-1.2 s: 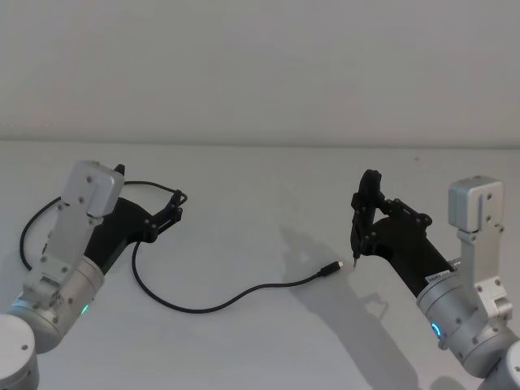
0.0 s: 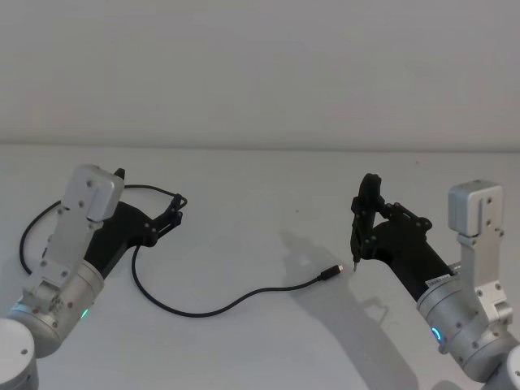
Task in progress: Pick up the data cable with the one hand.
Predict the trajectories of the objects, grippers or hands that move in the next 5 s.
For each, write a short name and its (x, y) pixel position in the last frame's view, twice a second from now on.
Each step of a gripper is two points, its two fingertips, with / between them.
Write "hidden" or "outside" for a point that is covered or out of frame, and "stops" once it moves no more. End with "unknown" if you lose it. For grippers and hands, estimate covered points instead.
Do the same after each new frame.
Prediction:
left gripper: (121, 170)/(180, 195) (126, 168)/(183, 195) (143, 166)/(196, 198) (169, 175)/(214, 216) (191, 206)/(225, 251) (209, 227)/(237, 273) (222, 237)/(248, 282) (234, 245)/(259, 290) (237, 251)/(264, 295) stops

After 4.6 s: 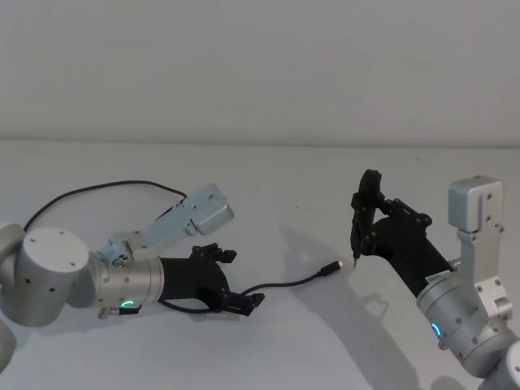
black data cable: (153, 249) (153, 249) (150, 246) (147, 244) (146, 242) (145, 236) (147, 232) stops
black screwdriver: (364, 214) (364, 214) (364, 214) (364, 214) (364, 212) (363, 184) (358, 158) (360, 154) (357, 157) stops
left gripper: (236, 254)/(264, 296) (235, 254)/(263, 294) (239, 264)/(256, 288) (244, 274)/(249, 282) (245, 275)/(248, 280) (246, 260)/(249, 265) (248, 248)/(251, 254) (249, 245)/(252, 251) stops
right gripper: (357, 197)/(375, 195) (357, 197)/(375, 195) (357, 198)/(375, 197) (357, 200)/(375, 199) (357, 199)/(375, 197) (357, 169)/(375, 169) (353, 142)/(373, 143) stops

